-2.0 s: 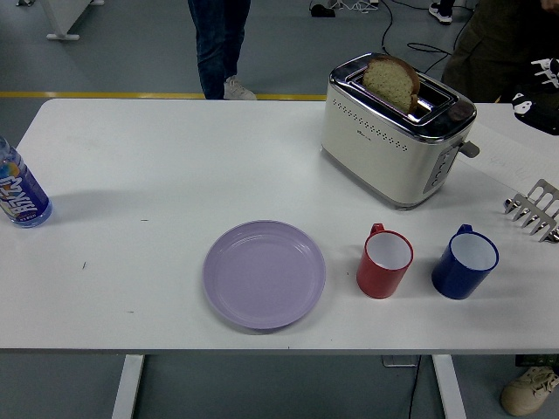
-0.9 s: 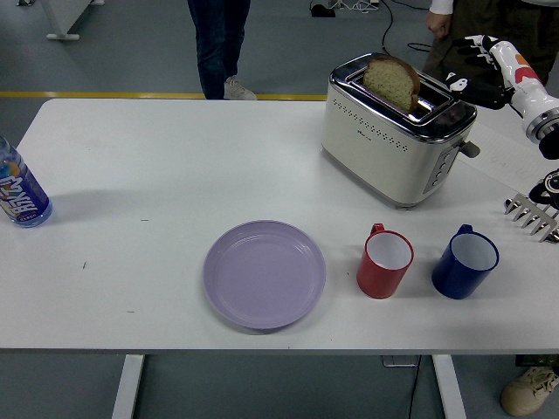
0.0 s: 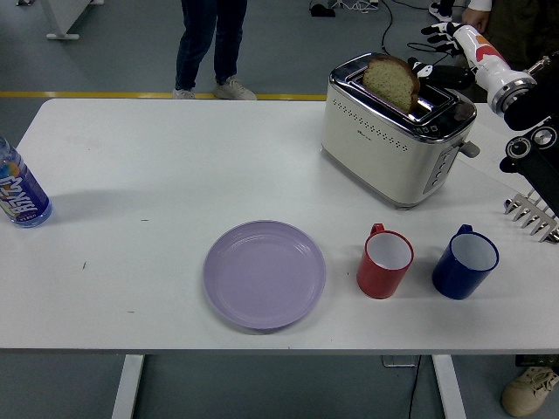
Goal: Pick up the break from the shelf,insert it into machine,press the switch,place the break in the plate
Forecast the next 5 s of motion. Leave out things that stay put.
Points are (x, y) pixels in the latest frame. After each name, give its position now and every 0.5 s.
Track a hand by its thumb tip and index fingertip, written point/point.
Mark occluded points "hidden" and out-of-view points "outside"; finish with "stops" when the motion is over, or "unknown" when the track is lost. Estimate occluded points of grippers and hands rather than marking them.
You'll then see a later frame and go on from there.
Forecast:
five-fingered robot hand: (410, 59)/(422, 31) (393, 61)/(406, 35) (380, 61)/(393, 35) (369, 69)/(383, 43) (368, 71)/(382, 45) (371, 75)/(385, 51) (376, 79)/(390, 57) (375, 81)/(390, 58) (379, 80)/(394, 59) (383, 79)/(397, 61) (384, 75)/(393, 60)

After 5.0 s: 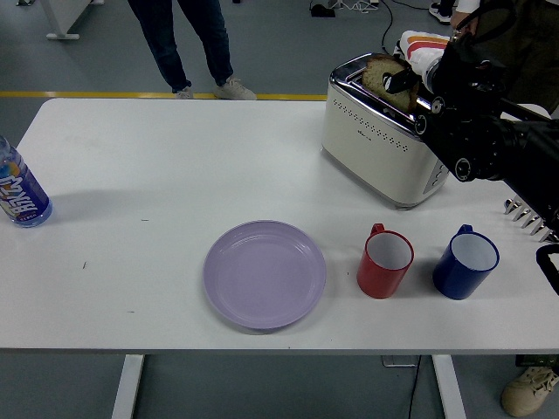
slice of bread: (387, 95) (386, 94) (384, 85) (395, 73) (406, 50) (415, 29) (413, 23) (398, 33) (376, 54) (356, 80) (336, 111)
five-fingered robot hand: (384, 75)/(393, 60) (383, 73)/(390, 58) (379, 59)/(387, 44) (392, 45)/(402, 31) (405, 21)/(416, 7) (418, 3)/(428, 0) (419, 0)/(428, 0) (404, 2)/(412, 0) (381, 18)/(389, 9) (359, 45)/(368, 31) (339, 76)/(346, 60)

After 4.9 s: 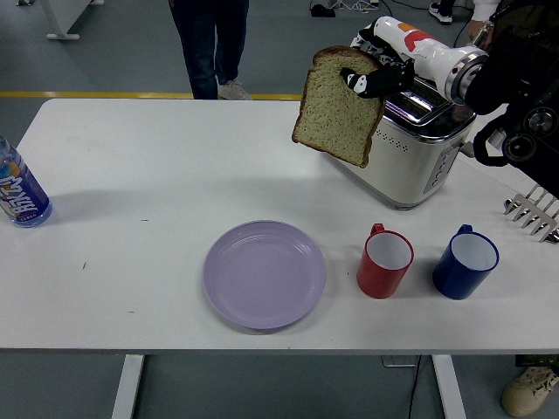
slice of bread: (339, 106) (324, 130) (309, 163) (294, 194) (281, 216) (267, 230) (257, 233) (255, 239) (255, 245) (256, 253) (256, 258)
five-fingered robot hand: (342, 71)/(350, 55) (324, 96)/(331, 79) (308, 129)/(315, 111) (293, 160)/(302, 142) (279, 182)/(290, 163) (266, 194)/(278, 175) (259, 198)/(271, 179) (256, 204)/(269, 185) (258, 211)/(271, 193) (259, 220)/(272, 202) (259, 226)/(272, 209)

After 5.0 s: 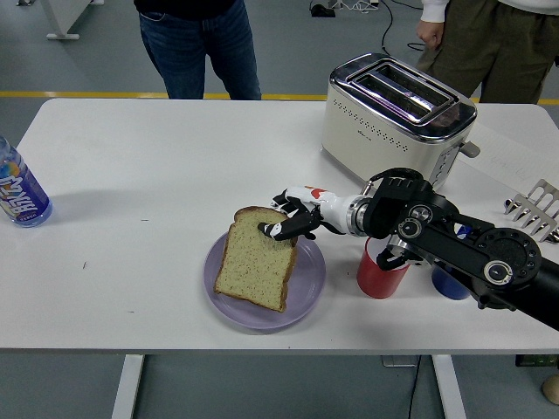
slice of bread: (256, 258) (255, 263) (254, 264) (254, 270) (251, 271) (251, 271) (246, 268) (242, 271) stops
purple plate: (264, 275) (264, 275) (264, 275) (260, 279) (257, 280) (257, 280) (253, 281) (247, 282) stops
five-fingered robot hand: (259, 226)/(272, 209) (258, 230)/(271, 214) (258, 232)/(271, 216) (255, 239)/(267, 220) (252, 241)/(263, 222) (254, 241)/(261, 222) (255, 239)/(254, 220) (259, 238)/(250, 216) (259, 235)/(249, 209) (258, 206)/(250, 173) (259, 158)/(253, 133)

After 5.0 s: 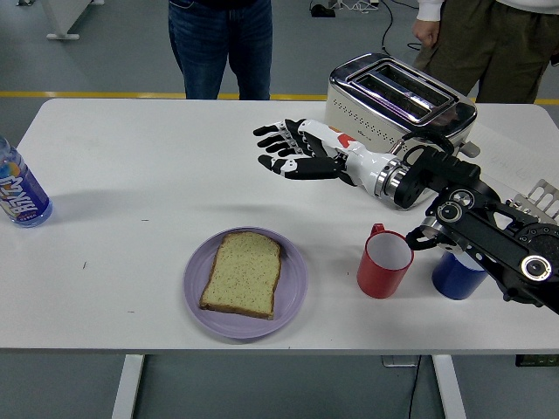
five-fingered robot hand: (259, 158)/(253, 133) (289, 119)/(281, 95) (326, 87)/(316, 67) (369, 75)/(356, 58) (404, 77)/(392, 60) (439, 83)/(428, 67) (472, 86)/(463, 70) (506, 98)/(497, 82) (534, 109)/(524, 95) (551, 123)/(544, 107) (557, 135)/(557, 114)

